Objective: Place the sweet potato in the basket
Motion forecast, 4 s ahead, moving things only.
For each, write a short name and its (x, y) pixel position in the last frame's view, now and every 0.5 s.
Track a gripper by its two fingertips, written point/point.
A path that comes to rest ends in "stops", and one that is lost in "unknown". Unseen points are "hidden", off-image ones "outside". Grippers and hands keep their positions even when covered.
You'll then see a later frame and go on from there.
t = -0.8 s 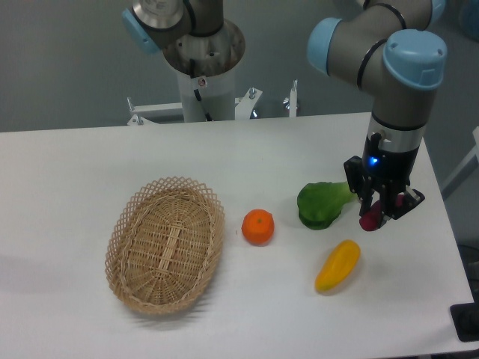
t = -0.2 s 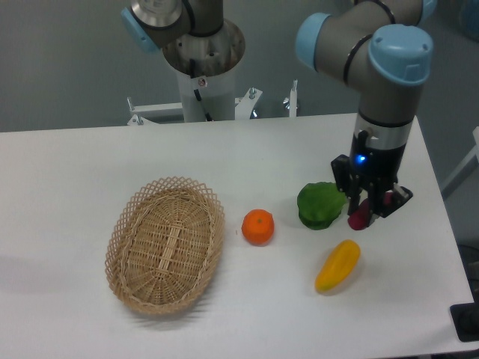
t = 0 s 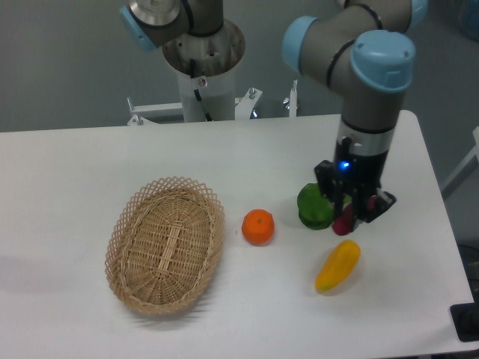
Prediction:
purple sweet potato: (353, 215) (279, 236) (211, 250) (197, 249) (183, 248) (183, 253) stops
gripper: (354, 228)/(339, 218) (283, 246)/(268, 238) (213, 259)/(198, 252) (179, 264)/(168, 256) (173, 263)/(164, 253) (173, 262)/(162, 250) (179, 276)/(154, 249) (231, 292)/(191, 274) (333, 251)/(286, 235)

